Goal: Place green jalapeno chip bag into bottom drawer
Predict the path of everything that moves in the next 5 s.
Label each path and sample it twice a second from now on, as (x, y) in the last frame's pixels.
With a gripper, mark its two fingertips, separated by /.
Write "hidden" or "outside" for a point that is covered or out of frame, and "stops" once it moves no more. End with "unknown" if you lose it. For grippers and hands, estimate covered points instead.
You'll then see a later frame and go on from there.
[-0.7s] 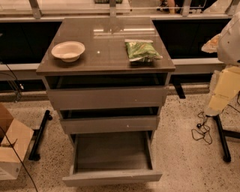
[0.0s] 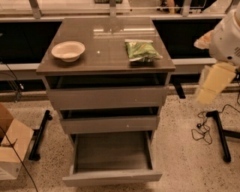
green jalapeno chip bag: (142, 51) (142, 51) (142, 51) (142, 51) (142, 51) (142, 51) (142, 51) (142, 50) (141, 49) (140, 48) (132, 55)
robot gripper: (198, 105)/(195, 45) (171, 87)/(176, 34) (145, 69)/(157, 23) (144, 76)/(163, 37) (144, 74)/(164, 44) (143, 71)/(162, 45) (141, 66)/(159, 43) (140, 61)/(155, 42) (140, 55)/(147, 45) (138, 51)/(140, 46) (130, 58)/(133, 52)

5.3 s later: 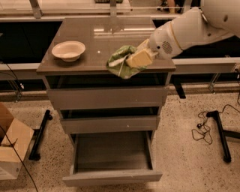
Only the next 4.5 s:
green jalapeno chip bag: (126, 62) (120, 99) (116, 124) (114, 141) (114, 151) (113, 151) (111, 153) (112, 155) (112, 157) (113, 159)
robot gripper: (124, 64)/(126, 59) (117, 100)/(120, 94) (113, 125)/(116, 120) (112, 142)/(114, 137) (111, 152)/(114, 147) (110, 152)/(113, 148) (108, 153)/(111, 149) (109, 155)/(111, 151) (109, 157)/(111, 153) (111, 159)/(112, 155)

